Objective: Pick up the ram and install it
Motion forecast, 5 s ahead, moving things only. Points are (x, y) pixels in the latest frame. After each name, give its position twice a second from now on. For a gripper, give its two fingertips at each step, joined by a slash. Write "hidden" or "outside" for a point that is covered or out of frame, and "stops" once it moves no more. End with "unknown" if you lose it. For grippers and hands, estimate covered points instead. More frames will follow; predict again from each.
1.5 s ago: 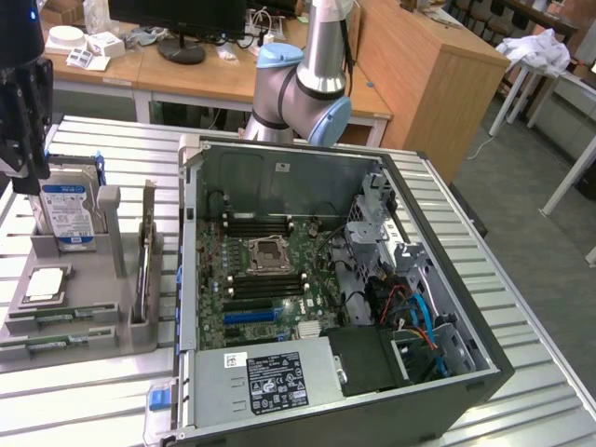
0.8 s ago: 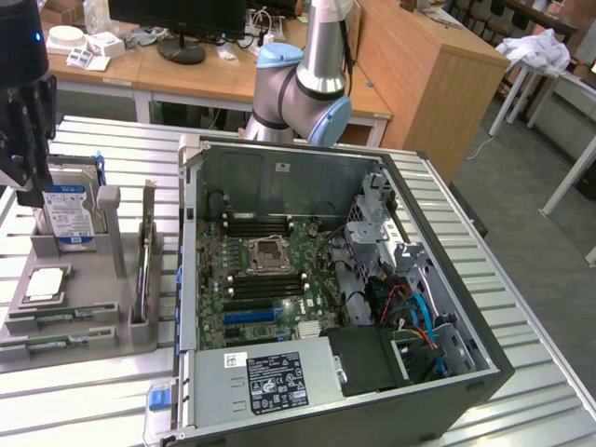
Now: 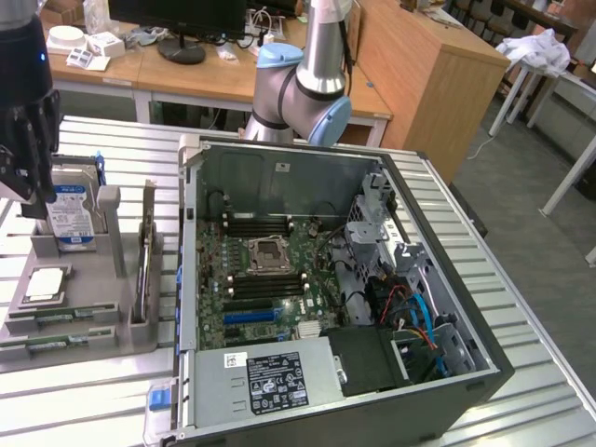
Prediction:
black robot gripper: (34, 217)/(46, 201) (37, 224)/(48, 208) (39, 231)/(50, 214) (41, 237)/(52, 220) (43, 241)/(53, 224) (44, 246)/(54, 229) (46, 250)/(56, 234) (47, 255)/(57, 238) (49, 258)/(58, 242) (50, 262)/(59, 245) (51, 265)/(60, 248)

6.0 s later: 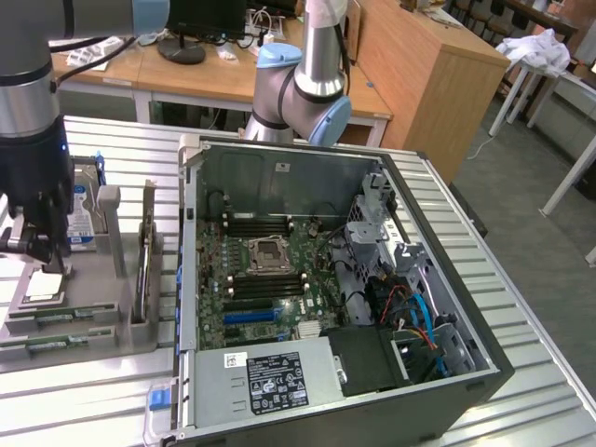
black robot gripper: (53, 272)/(61, 255) (54, 275)/(63, 259) (55, 277)/(63, 261) (55, 278)/(63, 262) (54, 281)/(62, 264) (53, 284)/(62, 266) (52, 286)/(61, 269) (50, 290)/(59, 272) (48, 294)/(57, 276) (46, 298)/(55, 279) (43, 301)/(53, 283)

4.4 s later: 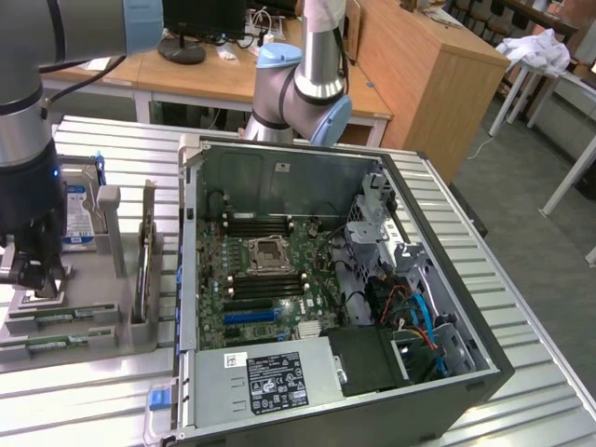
black robot gripper: (47, 297)/(56, 278) (44, 301)/(53, 282) (41, 304)/(51, 285) (39, 306)/(50, 287) (38, 308)/(48, 289) (39, 310)/(49, 291) (39, 312)/(49, 292) (41, 316)/(50, 296) stops

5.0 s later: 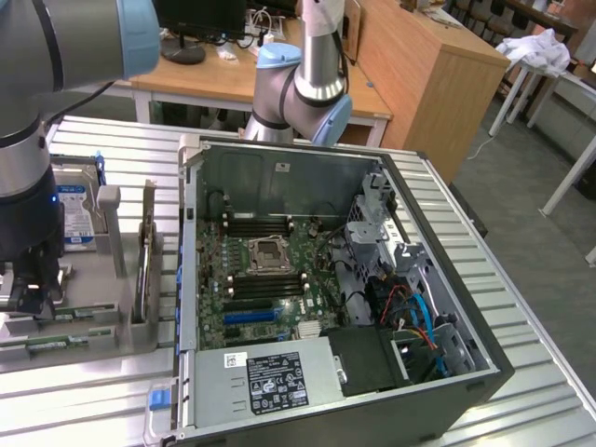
black robot gripper: (44, 318)/(53, 299) (46, 318)/(55, 299) (48, 318)/(57, 299) (50, 318)/(58, 299) (50, 319)/(59, 300) (51, 320)/(59, 300) (51, 320)/(60, 301) stops

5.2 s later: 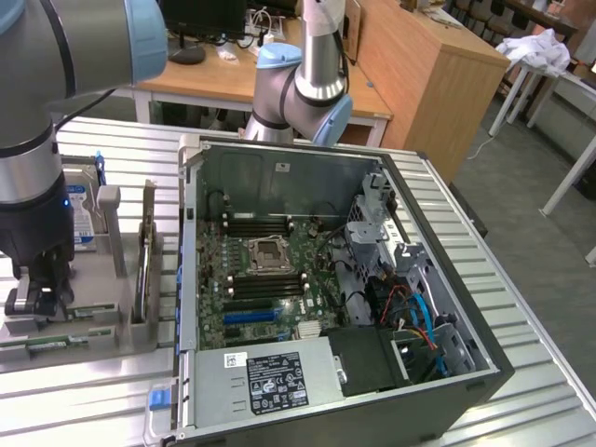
black robot gripper: (57, 320)/(64, 301) (60, 320)/(68, 301) (62, 319)/(70, 301) (64, 319)/(72, 301) (64, 321)/(71, 302) (64, 322)/(71, 303) (63, 324)/(71, 304) (64, 327)/(71, 307) (66, 331)/(73, 311) stops

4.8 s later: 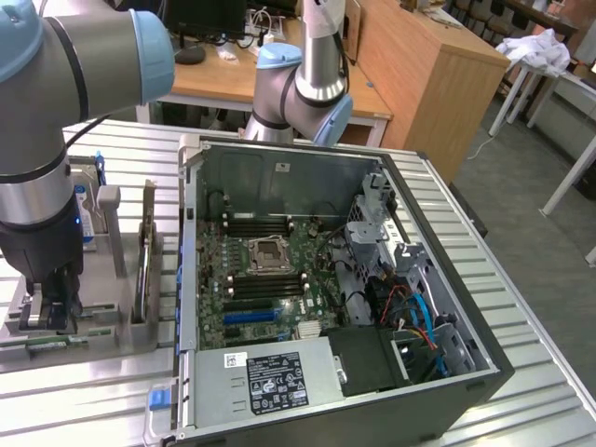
black robot gripper: (66, 333)/(74, 314) (66, 335)/(74, 315) (66, 337)/(74, 317) (66, 338)/(74, 319) (67, 340)/(74, 320) (67, 341)/(74, 322) (68, 343)/(74, 323) stops

